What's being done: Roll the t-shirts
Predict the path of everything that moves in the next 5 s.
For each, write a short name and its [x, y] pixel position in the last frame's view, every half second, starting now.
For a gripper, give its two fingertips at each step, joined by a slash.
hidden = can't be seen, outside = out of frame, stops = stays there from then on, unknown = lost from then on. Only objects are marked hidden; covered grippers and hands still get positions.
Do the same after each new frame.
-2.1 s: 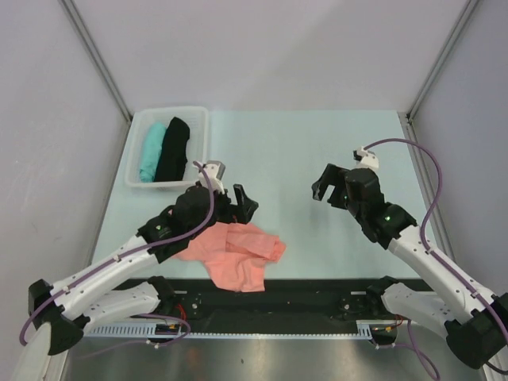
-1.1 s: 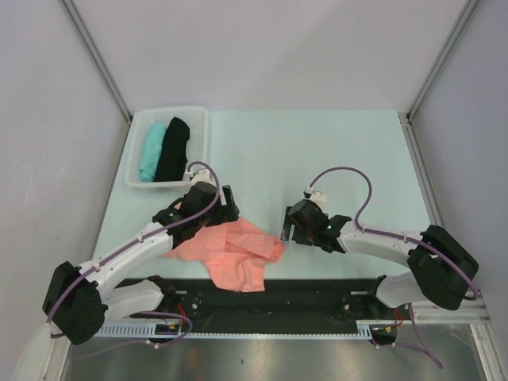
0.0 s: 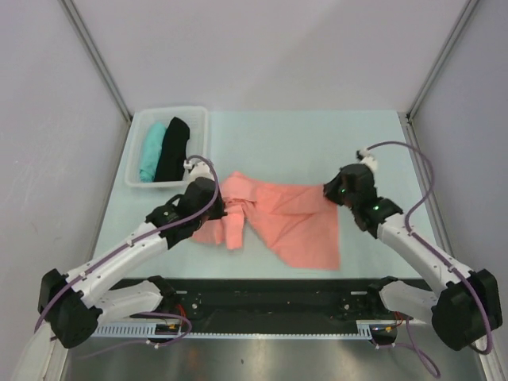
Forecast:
salmon pink t-shirt: [275, 219] [297, 170] [316, 192] [311, 201] [311, 201] [311, 201] [310, 199] [308, 191] [308, 172] [304, 149] [291, 116]
robot's left gripper: [223, 203]/[223, 203] [240, 172]/[240, 172] [238, 140]/[254, 137] [232, 201]/[244, 200] [250, 234]/[260, 235] [249, 235]/[262, 235] [234, 210]/[234, 210] [215, 203]/[215, 203] [216, 185]/[216, 185] [198, 133]/[198, 133] [218, 24]/[218, 24]
robot's right gripper: [324, 187]/[324, 187] [372, 147]/[372, 147] [367, 131]/[377, 138] [369, 171]/[381, 180] [376, 198]/[386, 208] [373, 203]/[383, 214] [382, 208]/[392, 220] [378, 222]/[387, 233] [383, 191]/[383, 191] [453, 112]/[453, 112] [410, 62]/[410, 62]

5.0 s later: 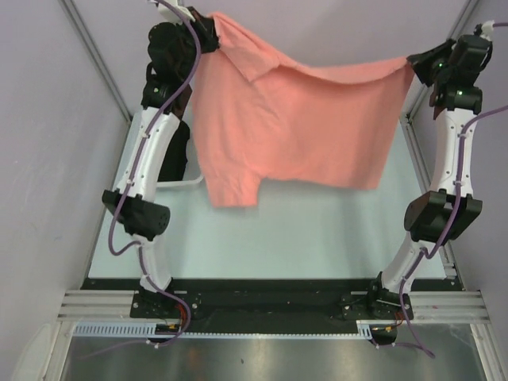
salmon pink t-shirt: [291, 118] [287, 85] [296, 159] [297, 160] [297, 160] [299, 165] [300, 169] [305, 176] [309, 171] [310, 165] [309, 163]
robot's left gripper: [217, 19]/[217, 19] [199, 76]/[199, 76] [226, 210]/[234, 207] [219, 215]/[233, 210] [225, 219]/[232, 217] [233, 218]/[233, 218] [239, 224]/[239, 224] [242, 243]/[242, 243] [258, 180]/[258, 180] [250, 169]/[250, 169] [248, 153]/[248, 153]
robot's right gripper: [412, 58]/[412, 58] [410, 94]/[410, 94] [380, 178]/[389, 188] [369, 189]/[376, 195] [389, 200]/[394, 207] [384, 204]/[388, 209] [397, 204]/[397, 204] [415, 210]/[415, 210] [394, 182]/[394, 182] [395, 173]/[395, 173] [398, 167]/[398, 167]

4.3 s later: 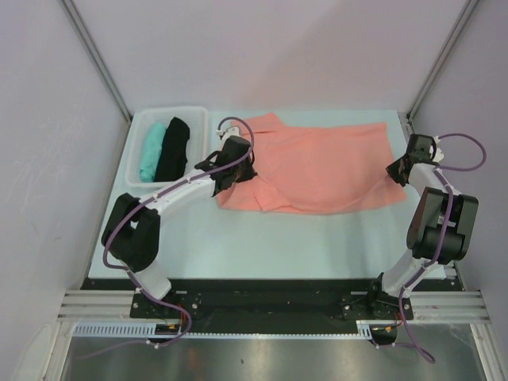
robot's left gripper: [253, 172]/[253, 172] [249, 161]/[249, 161] [246, 153]/[246, 153] [245, 156]/[245, 156] [245, 159]/[245, 159] [244, 153]/[244, 153] [242, 151]/[242, 151] [226, 161]/[240, 155] [220, 198]/[228, 193] [218, 198]/[226, 192] [212, 198]/[219, 193]
robot's right gripper: [392, 175]/[392, 175] [398, 170]/[398, 170] [397, 163]/[397, 163] [392, 158]/[392, 158] [396, 165]/[396, 165] [398, 166]/[398, 166] [400, 167]/[400, 167] [392, 156]/[400, 165] [389, 188]/[394, 195] stops

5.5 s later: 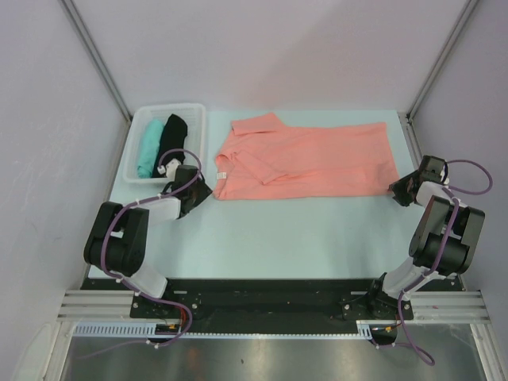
salmon pink t-shirt: [308, 160] [308, 160] [308, 160] [308, 163] [307, 178] [305, 193] [299, 206] stops
robot's left gripper: [199, 197]/[208, 189] [216, 199]/[227, 191] [220, 203]/[231, 195] [222, 195]/[226, 191] [217, 193]/[217, 193] [208, 232]/[208, 232] [194, 233]/[205, 225] [210, 222]/[210, 222] [211, 229]/[211, 229] stops
robot's right gripper: [390, 190]/[394, 196] [390, 190]/[394, 196] [389, 192]/[394, 199] [391, 187]/[393, 191] [396, 193]/[396, 193] [407, 232]/[407, 232] [387, 206]/[396, 216] [267, 221]/[277, 216] [249, 226]/[258, 219] [250, 234]/[253, 231] [263, 215]/[263, 215]

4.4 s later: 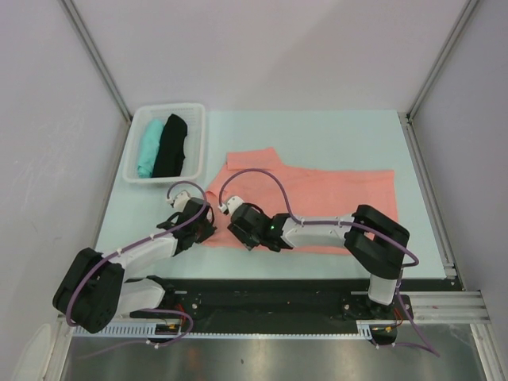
robot's left gripper: [211, 229]/[211, 229] [211, 229]/[211, 229] [211, 229]/[211, 229] [211, 229]/[211, 229] [211, 230]/[211, 230] [207, 224]/[217, 218] [248, 141]/[264, 139] [263, 152]/[276, 152] [265, 153]/[277, 152] [259, 148]/[272, 147] [266, 150]/[269, 150]
robot's right gripper: [245, 238]/[253, 230] [260, 219]/[260, 219] [251, 220]/[256, 216] [250, 225]/[253, 222] [268, 197]/[268, 197] [286, 180]/[299, 180] [353, 149]/[362, 156] [367, 149]/[375, 156] [371, 150]/[379, 157] [373, 150]/[381, 157] [381, 152]/[389, 159]

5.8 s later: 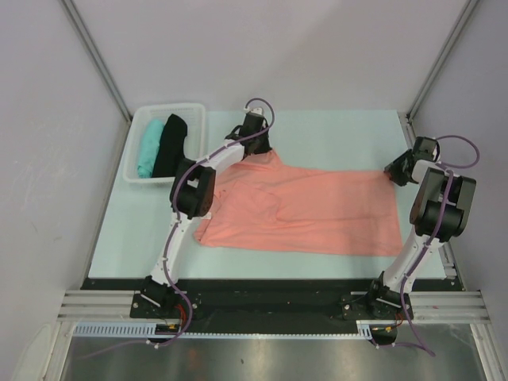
robot's left gripper: [270, 149]/[270, 149] [267, 142]/[267, 142] [267, 140]/[267, 140] [267, 142]/[267, 142] [267, 142]/[267, 142] [263, 136]/[263, 136] [259, 158]/[259, 158] [261, 169]/[261, 169] [260, 169]/[260, 169] [260, 169]/[260, 169] [254, 164]/[254, 164]
robot's right gripper: [387, 171]/[392, 178] [389, 168]/[394, 174] [390, 168]/[392, 171] [389, 166]/[391, 168] [391, 168]/[391, 168] [396, 159]/[396, 159] [390, 162]/[394, 164] [385, 160]/[389, 163] [385, 166]/[389, 170] [387, 171]/[387, 171] [392, 168]/[392, 168]

